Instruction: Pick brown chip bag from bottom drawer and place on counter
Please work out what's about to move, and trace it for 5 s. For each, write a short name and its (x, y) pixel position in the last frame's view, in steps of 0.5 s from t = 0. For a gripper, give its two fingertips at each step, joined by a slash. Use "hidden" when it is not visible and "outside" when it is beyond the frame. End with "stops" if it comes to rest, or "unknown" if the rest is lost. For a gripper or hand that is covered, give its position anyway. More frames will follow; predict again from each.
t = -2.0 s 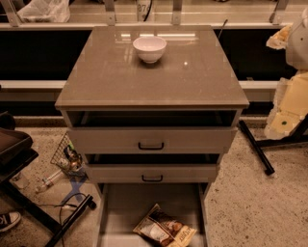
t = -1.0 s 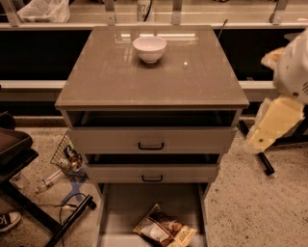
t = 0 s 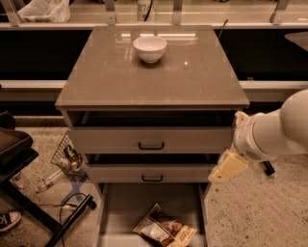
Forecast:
robot gripper: (213, 180)/(237, 114) (205, 181)/(230, 119) (199, 191)/(223, 130) (192, 206)/(215, 149) (186, 223)/(209, 172) (187, 240)/(209, 192) (185, 241)/(206, 192) (177, 233)/(195, 191) (172, 240)/(188, 202) (167, 245)/(183, 212) (162, 245)/(178, 212)

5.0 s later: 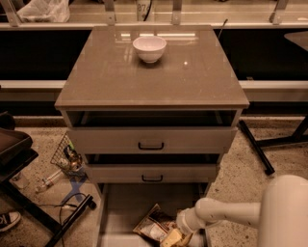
brown chip bag: (165, 228) (164, 229) (163, 230) (163, 230) (163, 231) (171, 229) (183, 226) (201, 220) (216, 216) (222, 213) (225, 206)
robot gripper: (162, 245)/(178, 212) (159, 241)/(172, 216) (159, 238)/(168, 220) (160, 236)/(165, 222) (160, 234)/(163, 225) (168, 232)/(171, 222) (180, 225)/(183, 216) (199, 216)/(202, 207) (214, 210)/(218, 200) (220, 206)/(225, 196) (222, 199)/(227, 189)

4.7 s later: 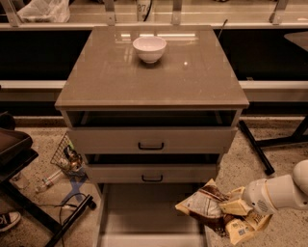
brown chip bag: (222, 213) (226, 203) (234, 179) (243, 148) (253, 117) (239, 87) (219, 70) (196, 62) (187, 59) (183, 59) (185, 65)
robot gripper: (220, 206)/(225, 196) (223, 195)/(228, 185) (230, 170)/(235, 160) (239, 137)/(244, 127) (248, 104)/(253, 95) (235, 73)/(240, 64) (217, 57)/(222, 48) (198, 49)/(202, 41) (189, 48)/(193, 39) (186, 47)/(189, 39) (181, 50)/(185, 38)

